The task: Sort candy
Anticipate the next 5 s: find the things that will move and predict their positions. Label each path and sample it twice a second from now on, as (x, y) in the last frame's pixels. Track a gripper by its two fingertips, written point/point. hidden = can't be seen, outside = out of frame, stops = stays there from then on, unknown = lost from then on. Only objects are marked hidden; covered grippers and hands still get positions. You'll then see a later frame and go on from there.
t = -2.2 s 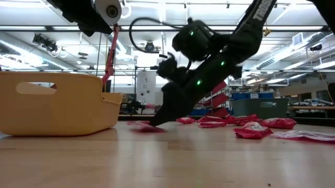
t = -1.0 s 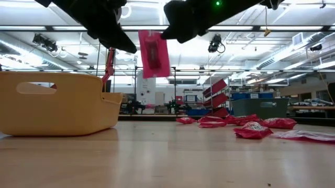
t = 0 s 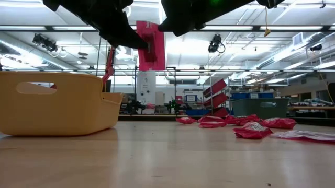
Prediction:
flat pink candy packet: (151, 46) (143, 50) (94, 45) (71, 47) (66, 55) (60, 62) hidden hidden hidden hidden hidden
robot's left gripper: (146, 49)/(146, 48) (138, 52)/(138, 52) (94, 35)/(94, 35) (64, 51)/(64, 51) (56, 53)/(56, 53) (50, 64)/(49, 63) (57, 68)/(51, 63) (83, 64)/(77, 59) (119, 34)/(115, 32) (121, 29)/(118, 29) (122, 30)/(118, 29)
robot's right gripper: (160, 29)/(160, 29) (162, 31)/(164, 31) (167, 36)/(171, 34) (167, 36)/(171, 35) (166, 37)/(170, 35) (166, 38)/(170, 37) (166, 38)/(170, 37) (173, 32)/(177, 31) (180, 26)/(182, 27) (222, 70)/(224, 71) (288, 87)/(283, 90)

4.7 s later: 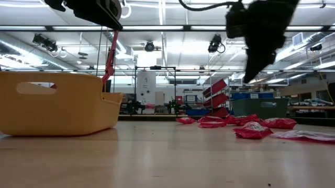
flat pink and white candy packet: (306, 136) (306, 136) (303, 137) (299, 135) (296, 134) (291, 133) (280, 131) (267, 115) (222, 62) (178, 12) (171, 7)
red wrapped candy bar: (253, 131) (253, 131) (252, 131) (246, 130) (243, 130) stops
robot's left gripper: (122, 30)/(118, 29) (122, 29)/(119, 29) (121, 30)/(118, 29) (120, 32)/(117, 31) (120, 31)/(117, 30) (120, 31)/(117, 30) (120, 31)/(117, 30) (125, 29)/(122, 28) (148, 24)/(144, 24) (151, 20)/(146, 19) (148, 19)/(142, 16)
robot's right gripper: (246, 80)/(246, 82) (310, 86)/(301, 91) (332, 123)/(317, 126) (304, 140)/(297, 138) (314, 126)/(303, 126) (315, 146)/(303, 141) (293, 143)/(289, 140) (271, 112)/(271, 112) (213, 2)/(213, 3) (188, 7)/(188, 7) (181, 1)/(181, 1)

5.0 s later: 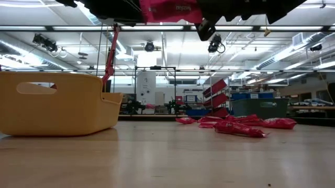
flat pink and white candy packet: (171, 7) (172, 6) (170, 11) (150, 21) (120, 33) (90, 45) (81, 58) (87, 71) (91, 81) hidden hidden
robot's left gripper: (147, 20)/(141, 18) (152, 23)/(148, 21) (152, 21)/(149, 20) (146, 24)/(146, 24) (92, 26)/(92, 26) (58, 33)/(58, 33) (64, 68)/(64, 68) (69, 76)/(69, 76) (74, 78)/(73, 77) (73, 81)/(72, 78) (76, 80)/(73, 77)
robot's right gripper: (182, 2)/(182, 2) outside (180, 6)/(180, 6) (183, 11)/(180, 16) (183, 35)/(180, 41) (183, 37)/(180, 43) (183, 37)/(181, 43) (183, 37)/(181, 43) (182, 40)/(180, 46) stops

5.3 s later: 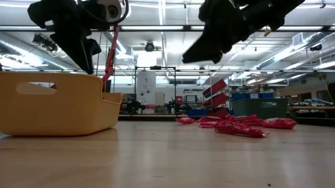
red wrapped candy bar: (240, 129) (240, 129) (240, 129) (238, 130) (229, 129) (226, 128) (226, 127) (227, 127) (227, 127) (226, 127) hidden
robot's left gripper: (91, 74)/(86, 70) (115, 61)/(108, 59) (131, 47)/(126, 46) (134, 45)/(129, 44) (135, 46)/(130, 44) (137, 57)/(132, 56) stops
robot's right gripper: (183, 57)/(183, 60) (213, 91)/(213, 93) (242, 92)/(239, 95) (248, 119)/(245, 120) (243, 132)/(239, 130) (239, 125)/(235, 121) (230, 120)/(230, 119) (234, 131)/(234, 128) (239, 137)/(237, 134) (241, 138)/(239, 136) (240, 114)/(238, 114)

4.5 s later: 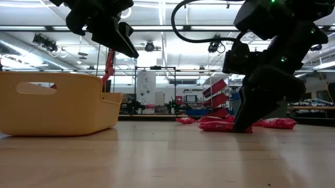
robot's left gripper: (137, 57)/(133, 56) (137, 57)/(133, 56) (148, 45)/(145, 42) (161, 24)/(160, 17) outside outside outside outside outside outside outside
robot's right gripper: (241, 138)/(239, 136) (240, 114)/(238, 114) (300, 53)/(293, 60) outside outside outside outside outside outside (283, 28)/(282, 34) (272, 71)/(274, 73)

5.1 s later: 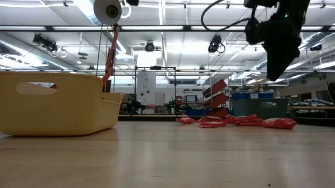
red wrapped candy bar: (279, 123) (279, 123) (278, 124) (278, 123) (271, 121) (249, 97) (234, 69) (231, 62) (231, 62) stops
robot's left gripper: outside (158, 18)/(162, 14) (156, 18)/(161, 11) (157, 17)/(162, 10) (163, 25)/(168, 18) (180, 36)/(186, 28) (194, 60)/(201, 51) (199, 48)/(206, 43) (201, 40)/(212, 32) (202, 46)/(212, 38) (211, 54)/(222, 46)
robot's right gripper: (271, 78)/(273, 80) (268, 102)/(274, 104) (273, 120)/(279, 121) (274, 126)/(280, 127) (269, 123)/(270, 123) (247, 100)/(247, 101) (233, 71)/(232, 71) (229, 66)/(229, 65) (228, 66)/(228, 65) stops

